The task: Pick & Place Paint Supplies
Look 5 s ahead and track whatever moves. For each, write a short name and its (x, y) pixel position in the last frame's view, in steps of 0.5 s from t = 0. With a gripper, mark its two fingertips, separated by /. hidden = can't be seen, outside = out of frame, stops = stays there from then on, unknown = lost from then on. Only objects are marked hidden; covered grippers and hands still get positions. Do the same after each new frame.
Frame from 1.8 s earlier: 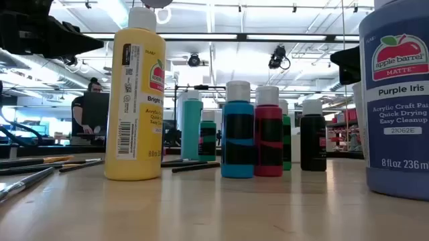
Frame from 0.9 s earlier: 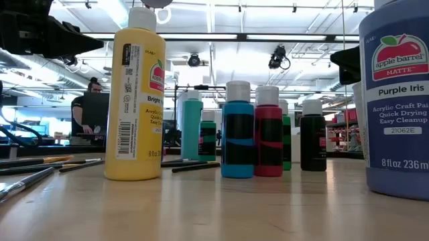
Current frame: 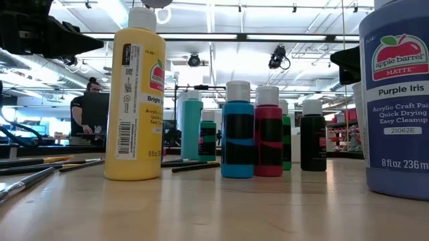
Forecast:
robot's left gripper: (103, 44)/(103, 44) (103, 44)/(103, 44) (103, 44)/(103, 44) (103, 44)/(103, 44) (102, 43)/(102, 43) (97, 16)/(96, 15) (92, 7)/(91, 6) (97, 13)/(94, 8) (100, 15)/(92, 7) stops
robot's right gripper: (333, 57)/(330, 58) (333, 57)/(330, 58) (333, 57)/(330, 58) (333, 57)/(330, 58) (333, 57)/(330, 58) (333, 57)/(330, 58) (333, 57)/(330, 58) (333, 56)/(330, 58) (333, 56)/(330, 58) (332, 29)/(329, 31) (338, 7)/(331, 14)

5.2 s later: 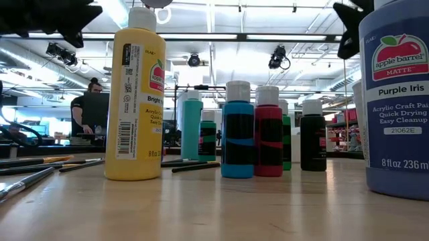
large purple paint bottle: (401, 99) (401, 99) (401, 99) (401, 99) (401, 99) (401, 99) (401, 99) (403, 99) (405, 99) (371, 76) (313, 39)
robot's left gripper: (102, 9)/outside outside (123, 12)/(120, 5) (125, 14)/(122, 7) (125, 15)/(122, 6) (125, 15)/(122, 7) (129, 23)/(126, 15) (130, 25)/(127, 18) (130, 25)/(127, 17) (130, 25)/(127, 17) (130, 15)/(127, 6)
robot's right gripper: outside/(334, 4) outside/(284, 8) outside/(288, 11) outside outside outside outside outside outside outside outside

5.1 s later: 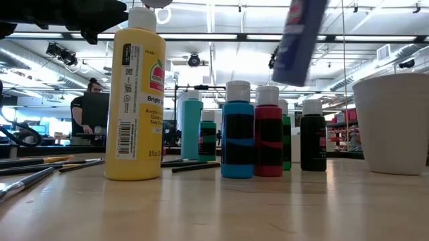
large purple paint bottle: (302, 32) (283, 74) (283, 113) (289, 125) stops
robot's left gripper: (130, 15)/(127, 7) (130, 14)/(127, 6) (130, 11)/(127, 2) (129, 7)/outside (129, 7)/outside (129, 7)/outside (129, 7)/outside (129, 4)/outside outside (175, 14)/(177, 8) (198, 66)/(205, 62)
robot's right gripper: outside (275, 50)/(272, 51) (277, 93)/(276, 93) (277, 99)/(279, 100) (281, 102)/(286, 104) (278, 99)/(284, 100) (260, 58)/(264, 62) (254, 25)/(252, 35) outside/(248, 13) outside/(242, 15) (254, 6)/(243, 24)

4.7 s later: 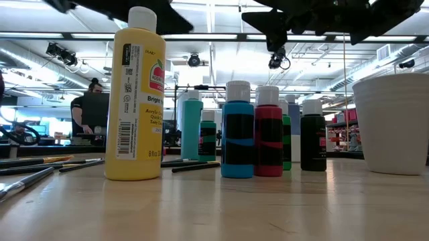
large turquoise paint bottle: (192, 126) (192, 126) (191, 124) (197, 117) (224, 89) (232, 98) (232, 118) (233, 124) stops
robot's left gripper: (190, 34)/(194, 31) (196, 84)/(206, 81) (196, 96)/(204, 94) (202, 77)/(208, 75) (224, 47)/(229, 43) (231, 70)/(237, 67) (233, 88)/(239, 86) (233, 92)/(240, 91) (235, 82)/(242, 79) (219, 24)/(223, 18) outside
robot's right gripper: outside/(242, 17) (254, 7)/(243, 25) (255, 13)/(244, 31) (255, 13)/(244, 31) (280, 4)/(267, 25) (283, 16)/(272, 34) (282, 12)/(270, 31) (282, 12)/(270, 31) (281, 12)/(270, 31) (284, 17)/(273, 36) (284, 13)/(272, 32)

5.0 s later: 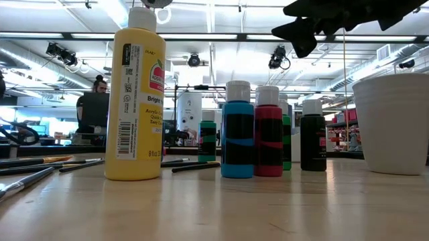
large yellow paint bottle: (136, 97) (136, 97) (129, 94) (157, 73) (208, 50) (248, 54) (258, 96) (256, 121) (254, 126) stops
small red paint bottle: (268, 133) (268, 133) (268, 133) (268, 133) (275, 133) (280, 133) stops
robot's left gripper: outside (174, 1)/outside (167, 19)/outside (182, 17)/(170, 1) outside (255, 23)/(259, 17) (263, 70)/(268, 68) (255, 94)/(260, 93) (254, 95)/(261, 95) (242, 35)/(248, 32) (196, 10)/(200, 4)
robot's right gripper: (284, 13)/(272, 32) (284, 13)/(272, 33) (284, 13)/(272, 32) (283, 13)/(272, 32) (281, 6)/(270, 26) (282, 6)/(270, 26) (283, 12)/(271, 30) (284, 13)/(272, 31) (284, 13)/(272, 31) (282, 31)/(270, 48) (294, 47)/(278, 61)

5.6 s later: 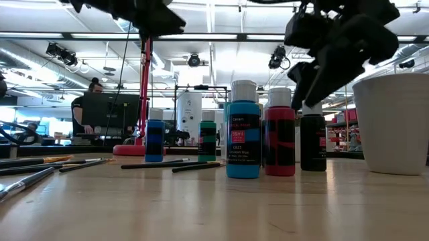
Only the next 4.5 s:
small black paint bottle: (313, 136) (314, 136) (292, 91) hidden hidden hidden (292, 137) stops
robot's left gripper: (183, 32)/(185, 24) (184, 31)/(186, 22) (184, 30)/(186, 22) (186, 24)/(186, 14) stops
robot's right gripper: (306, 107)/(292, 111) (306, 111)/(297, 114) (290, 65)/(284, 69) (269, 82)/(267, 82) (287, 121)/(286, 121) (287, 125)/(286, 124) (288, 125)/(287, 123) (279, 85)/(277, 88) (270, 85)/(263, 92) (266, 103)/(262, 108)

